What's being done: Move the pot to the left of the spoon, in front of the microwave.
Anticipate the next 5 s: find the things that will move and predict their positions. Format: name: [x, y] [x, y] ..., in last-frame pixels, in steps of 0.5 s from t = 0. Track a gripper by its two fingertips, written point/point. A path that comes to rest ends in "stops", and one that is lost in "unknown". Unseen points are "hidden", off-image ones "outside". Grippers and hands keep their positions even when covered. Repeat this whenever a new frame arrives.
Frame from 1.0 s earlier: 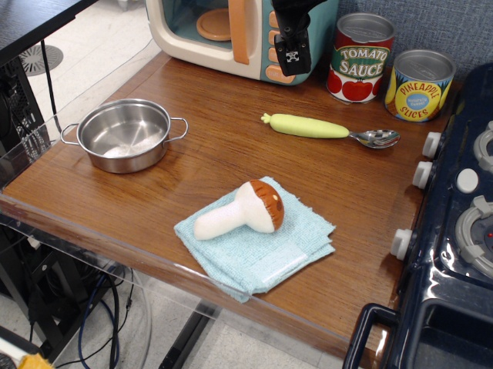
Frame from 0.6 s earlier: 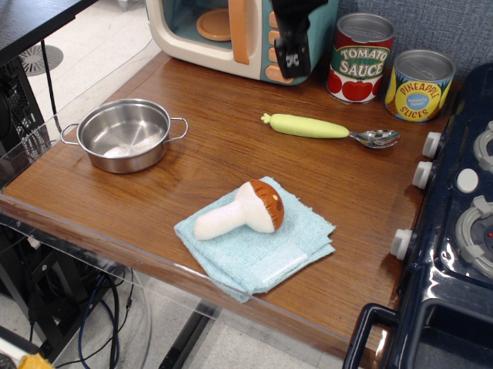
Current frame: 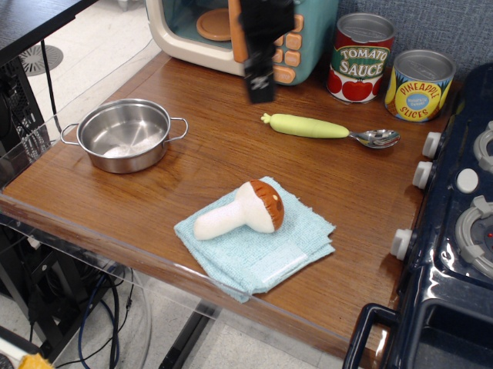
small steel pot: [124, 135] [124, 135] [124, 135] [127, 133] [131, 128] [145, 118] [199, 85] [227, 86] [218, 101] stops
black robot gripper: [263, 101]/[248, 75] [177, 164]/[156, 131] [155, 173]/[134, 143] [150, 170]/[133, 147] [152, 164]/[141, 148] [163, 153]/[157, 143] [211, 121]/[206, 111] [236, 121]/[231, 112] [226, 136]/[223, 126] [226, 146]/[216, 121] [223, 145]/[210, 113]

